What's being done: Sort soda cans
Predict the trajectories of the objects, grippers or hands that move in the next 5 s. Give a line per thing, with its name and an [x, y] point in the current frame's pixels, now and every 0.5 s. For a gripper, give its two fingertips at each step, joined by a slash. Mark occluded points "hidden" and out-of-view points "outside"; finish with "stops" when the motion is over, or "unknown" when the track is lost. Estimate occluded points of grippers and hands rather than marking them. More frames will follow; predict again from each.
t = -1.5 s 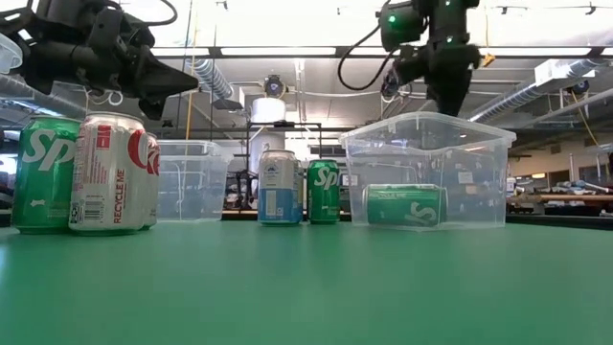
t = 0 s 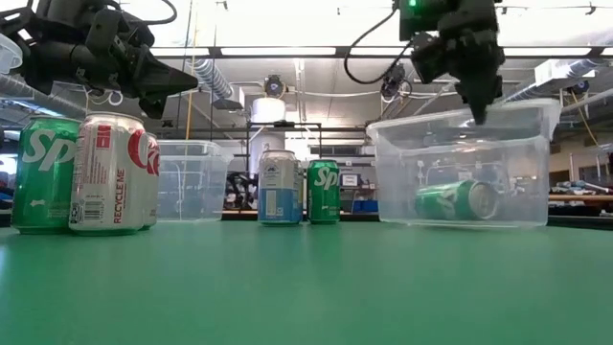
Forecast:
green Sprite can: [455, 200] [444, 202] [433, 204] [433, 204] [433, 204] [433, 204] [430, 205] [432, 205] [440, 205] stops
robot's right gripper: [477, 115]/[479, 120] [443, 104]/[448, 112] [419, 78]/[421, 86] [438, 143]/[437, 145] [454, 164]/[442, 169] [441, 168]/[435, 168] [443, 185]/[443, 185] [423, 172]/[423, 172] [434, 183]/[434, 183] [437, 166]/[437, 167] [446, 175]/[440, 179]

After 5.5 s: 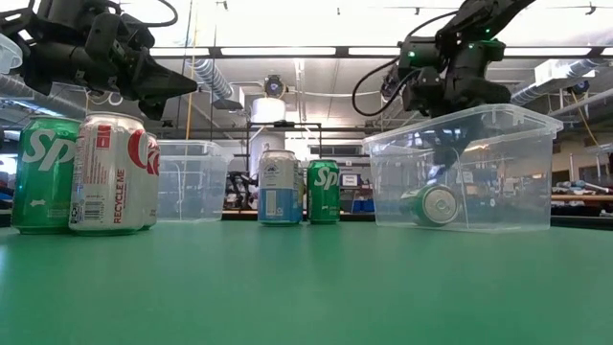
clear plastic bin: [463, 170] [467, 170] [467, 170] [466, 171] [459, 172] [447, 175] [442, 176] stops
green Sprite can: [430, 205] [436, 205] [439, 205] [440, 205] [438, 202] [429, 195] [421, 190] stops
robot's right gripper: [443, 170]/[439, 172] [447, 182]/[447, 182] [448, 185]/[448, 185] [456, 187]/[456, 187] [459, 193]/[459, 193] [435, 169]/[435, 169] [420, 156]/[420, 156] [422, 156]/[422, 156] [369, 87]/[372, 90] [325, 103]/[333, 112] [304, 133]/[318, 140]

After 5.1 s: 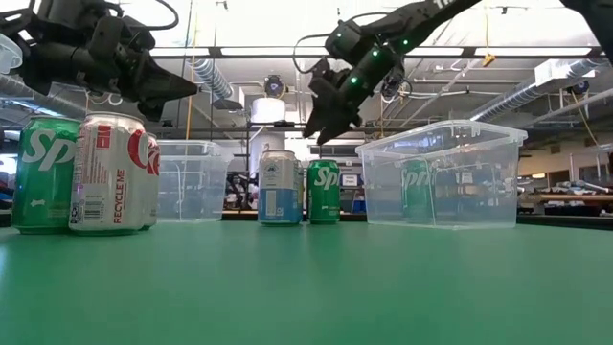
green Sprite can: [323, 192] [323, 192] [323, 192] [323, 187] [322, 164] [345, 139] [367, 114] [385, 100] [387, 131] [389, 156] [390, 178]
robot's right gripper: [304, 138]/[317, 144] [315, 151]/[328, 154] [313, 164]/[327, 166] [313, 174]/[324, 174] [304, 136]/[316, 140] [316, 91]/[330, 95] [345, 81]/[359, 84] [374, 81]/[387, 85] [376, 112]/[393, 116] [377, 141]/[396, 144] [378, 160]/[397, 163]

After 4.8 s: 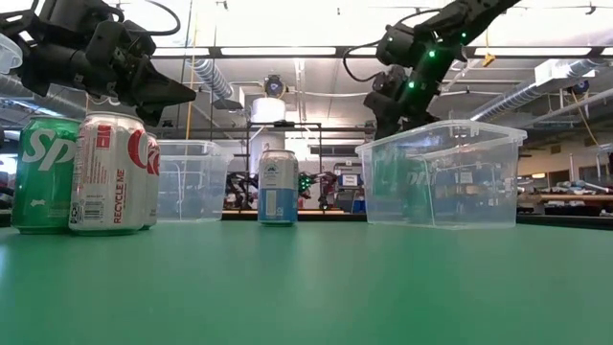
clear plastic bin: [442, 176] [440, 176] [440, 176] [440, 176] [433, 175] [433, 175] [434, 176] [439, 178] [451, 177] [447, 176] [461, 182]
green Sprite can: [418, 191] [418, 191] [418, 191] [418, 191] [415, 191] [415, 191] [414, 191] [411, 191] [415, 190] [421, 188] [430, 191]
green Sprite can: [390, 172] [391, 186] [391, 189] [392, 190] [384, 189] [384, 189] [385, 189] [392, 190] [406, 190] [406, 191] [422, 191]
robot's right gripper: [375, 152]/[394, 154] [378, 168]/[397, 169] [376, 168]/[398, 169] [373, 166]/[394, 168] [360, 138]/[377, 142] [373, 103]/[374, 104] [410, 127]/[410, 127] [454, 141]/[454, 141] [464, 143]/[464, 143] [476, 156]/[476, 156] [491, 176]/[491, 176]

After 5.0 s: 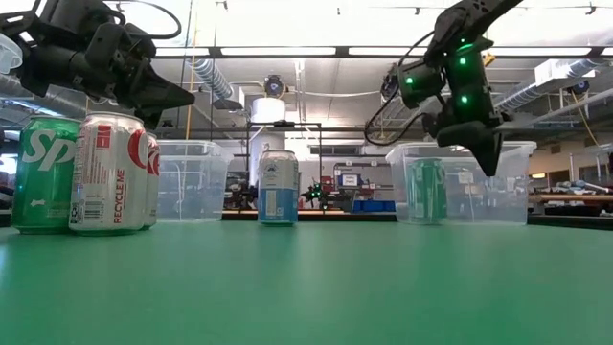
clear plastic bin: [461, 182] [461, 182] [461, 182] [461, 182] [464, 182] [468, 182] [472, 182] stops
green Sprite can: [430, 191] [430, 191] [430, 191] [430, 191] [434, 191] [438, 191] [443, 191] stops
green Sprite can: [422, 191] [422, 191] [422, 191] [422, 191] [425, 191] [429, 191] [433, 191] stops
robot's right gripper: [491, 176]/[491, 176] [486, 173]/[486, 173] [485, 159]/[485, 159] [424, 129]/[424, 129] [401, 151]/[401, 151] [417, 150]/[417, 150] [419, 140]/[419, 140] [512, 127]/[512, 127] [527, 144]/[527, 144] [520, 146]/[520, 146] [523, 147]/[523, 147]

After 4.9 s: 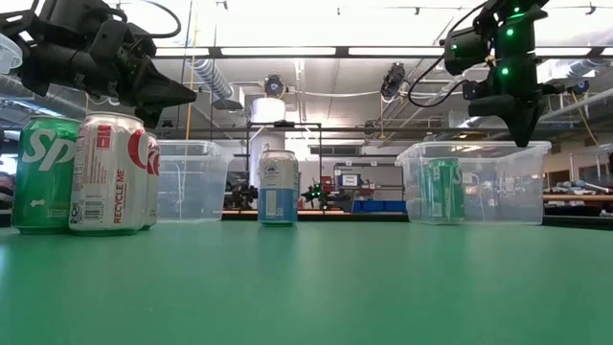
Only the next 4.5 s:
blue and white can: [278, 188] [278, 188] [278, 188] [278, 188] [278, 188] [278, 188] [281, 188] [293, 174] [279, 115] [217, 92]
robot's left gripper: [196, 97]/[196, 96] [196, 97]/[196, 97] [214, 91]/[214, 90] [257, 120]/[257, 116] [269, 138]/[276, 126] [266, 159]/[280, 153] [276, 173]/[292, 167] [290, 165]/[302, 157] [281, 100]/[292, 89] [208, 74]/[224, 68]
robot's right gripper: [522, 147]/[522, 147] [521, 145]/[522, 145] [515, 136]/[522, 133] [502, 131]/[509, 129] [498, 130]/[505, 128] [492, 128]/[498, 127] [491, 128]/[497, 127] [490, 128]/[497, 127] [490, 128]/[497, 127] [484, 127]/[491, 126]

